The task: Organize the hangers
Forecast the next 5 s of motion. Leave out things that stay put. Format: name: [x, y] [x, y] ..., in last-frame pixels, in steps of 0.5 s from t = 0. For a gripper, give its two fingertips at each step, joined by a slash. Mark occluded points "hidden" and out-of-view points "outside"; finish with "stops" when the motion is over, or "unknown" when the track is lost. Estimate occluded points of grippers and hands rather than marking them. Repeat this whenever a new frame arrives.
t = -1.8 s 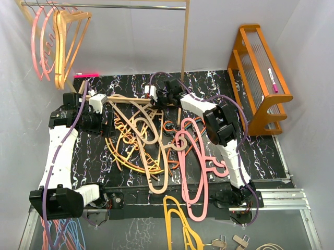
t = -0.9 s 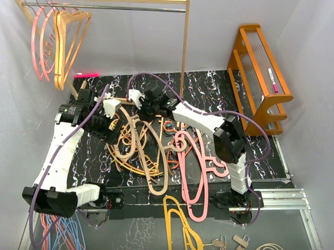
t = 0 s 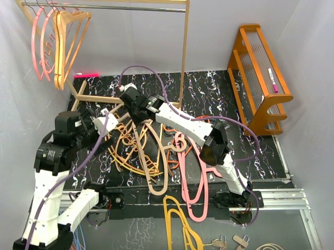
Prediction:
beige plastic hanger: [111, 122] [108, 120] [109, 119] [109, 118] [98, 99] [88, 66] [86, 49] [87, 45] [87, 41] stops
robot's left gripper: [93, 122]/[107, 141] [97, 109]/[105, 131] [105, 122]/[106, 125] [100, 124]/[101, 125] [88, 117]/[89, 118] [73, 88]/[74, 88] [84, 62]/[85, 62] [85, 45]/[86, 46] [83, 56]/[84, 56] [60, 57]/[73, 56] [39, 59]/[73, 65]
robot's right gripper: [136, 120]/[139, 118] [137, 119]/[140, 118] [135, 120]/[138, 119] [132, 119]/[136, 116] [145, 79]/[167, 73] [161, 89]/[184, 85] [171, 88]/[194, 84] [176, 86]/[199, 83] [179, 84]/[200, 81] [178, 85]/[200, 82] [171, 124]/[185, 112]

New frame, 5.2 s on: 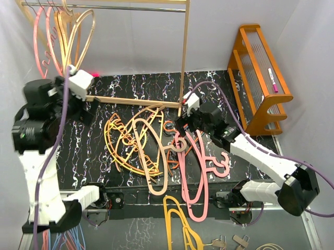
beige plastic hanger: [77, 40] [86, 39] [75, 40] [82, 40] stops
beige plastic hanger: [157, 154] [157, 154] [157, 154] [166, 154] [168, 154] [168, 154] [165, 153] [162, 152] [167, 141] [161, 132] [151, 149]
pink plastic hanger: [197, 160] [197, 160] [197, 160] [199, 160] [200, 160] [200, 160] [200, 160] [202, 161] [208, 164] stops
pink plastic hanger: [197, 174] [197, 174] [197, 174] [200, 174] [201, 175] [201, 175] [201, 175] [202, 175] [205, 177] stops
yellow curved hanger: [129, 148] [129, 148] [129, 148] [129, 148] [129, 148] [129, 148] [128, 148] [125, 148] [122, 146] stops
light orange wavy hanger: [131, 143] [131, 143] [131, 143] [131, 143] [131, 143] [131, 143] [130, 143] [127, 143] [123, 142] stops
robot's left gripper: [74, 95]/[97, 108] [136, 127]/[146, 145] [148, 144]/[162, 159] [156, 151]/[169, 165] [163, 152]/[177, 166] [173, 150]/[188, 161] [166, 152]/[177, 159] [167, 161]/[169, 162] [168, 152]/[170, 153] [148, 146]/[149, 148] [136, 162]/[136, 164]
robot's right gripper: [175, 125]/[190, 113] [193, 108]/[212, 105] [197, 108]/[215, 109] [197, 108]/[215, 109] [197, 109]/[215, 109] [197, 109]/[215, 108] [198, 109]/[216, 108] [197, 110]/[216, 108] [197, 112]/[216, 109] [199, 119]/[218, 108] [189, 133]/[196, 112]

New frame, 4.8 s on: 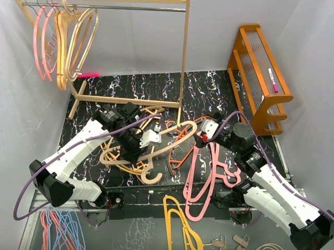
beige plastic hanger: [150, 149] [152, 148] [152, 145] [155, 138] [156, 135] [154, 133] [152, 131] [152, 126] [131, 96] [103, 75] [94, 57]
robot's left gripper: [136, 162]/[136, 164] [140, 158]/[140, 160] [140, 145]/[140, 153] [105, 111]/[114, 125] [112, 118]/[115, 134] [124, 125]/[125, 141] [125, 129]/[125, 136] [122, 135]/[122, 136] [106, 126]/[107, 127] [85, 124]/[87, 125] [82, 93]/[84, 94]
robot's right gripper: [191, 131]/[201, 112] [186, 143]/[189, 123] [182, 141]/[182, 139] [186, 140]/[187, 138] [189, 140]/[189, 138] [186, 137]/[186, 135] [184, 135]/[184, 133] [184, 133]/[185, 130] [183, 108]/[199, 92] [184, 97]/[202, 84] [184, 98]/[202, 85]

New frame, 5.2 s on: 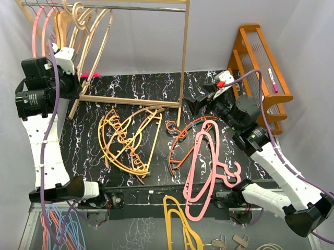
beige plastic hanger: [92, 48] [90, 34] [92, 34] [94, 33] [88, 33] [84, 33] [90, 34] [91, 36] [98, 53] [117, 87] [132, 100]
robot's left gripper: [80, 87]/[82, 87] [78, 72]/[79, 72] [79, 70]/[80, 71] [79, 70]/[80, 70] [74, 71]/[75, 71] [72, 70]/[74, 70] [78, 71]/[80, 72] [71, 72]/[73, 72] [77, 93]/[79, 94] [85, 119]/[86, 121] [91, 120]/[92, 122]
robot's right gripper: [184, 97]/[203, 85] [185, 97]/[203, 85] [185, 97]/[203, 85] [177, 108]/[190, 92] [173, 113]/[182, 93] [162, 114]/[168, 90] [159, 116]/[164, 93] [157, 114]/[161, 91] [149, 110]/[153, 88] [159, 105]/[161, 82] [154, 101]/[155, 78]

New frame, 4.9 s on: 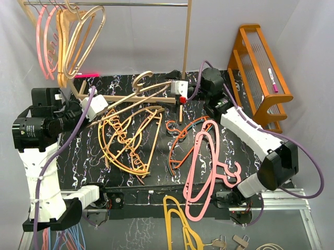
beige plastic hanger: [131, 99] [135, 101] [139, 101] [146, 103] [150, 102] [152, 99] [153, 96] [125, 80] [96, 63] [91, 41] [91, 35]
robot's left gripper: [91, 120]/[92, 122] [94, 119]/[95, 121] [94, 111]/[102, 123] [102, 104]/[109, 114] [110, 104]/[114, 112] [112, 105]/[114, 110] [114, 108]/[115, 110] [92, 117]/[93, 118] [78, 99]/[79, 100] [78, 75]/[80, 75] [78, 62]/[79, 63]
robot's right gripper: [155, 102]/[156, 78] [147, 91]/[147, 88] [156, 101]/[155, 99] [166, 102]/[165, 100] [172, 97]/[172, 95] [173, 96]/[173, 94] [174, 98]/[173, 89] [175, 95]/[177, 71] [177, 97]/[184, 74] [179, 102]/[186, 80] [179, 103]/[186, 81]

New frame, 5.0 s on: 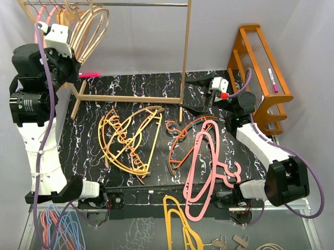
yellow curved hanger: [121, 146] [121, 146] [121, 146] [121, 146] [121, 146] [121, 146] [121, 146] [121, 146] [124, 146] [148, 147] [149, 155]
light orange wavy hanger: [123, 142] [123, 142] [123, 142] [123, 142] [123, 142] [123, 142] [123, 142] [123, 142] [125, 142] [150, 143] [151, 151]
thin yellow hanger: [140, 139] [140, 139] [140, 139] [140, 139] [140, 139] [140, 139] [140, 139] [140, 139] [142, 139] [161, 139] [163, 143]
thin tan hanger: [130, 132] [130, 132] [130, 132] [130, 132] [130, 132] [130, 132] [130, 132] [130, 132] [133, 132] [157, 130] [160, 136]
robot's left gripper: [78, 62]/[79, 63] [76, 62]/[78, 62] [72, 66]/[74, 67] [68, 68]/[92, 72] [42, 89]/[76, 98] [97, 135]/[113, 143] [65, 138]/[88, 136] [55, 136]/[80, 132] [65, 141]/[88, 141] [80, 147]/[97, 149] [86, 145]/[101, 148]
robot's right gripper: [179, 103]/[186, 81] [179, 104]/[185, 82] [179, 106]/[184, 83] [179, 106]/[184, 83] [181, 98]/[192, 86] [167, 132]/[182, 121] [123, 123]/[123, 105] [112, 127]/[111, 113] [111, 129]/[114, 121] [140, 124]/[143, 121] [142, 138]/[148, 121]

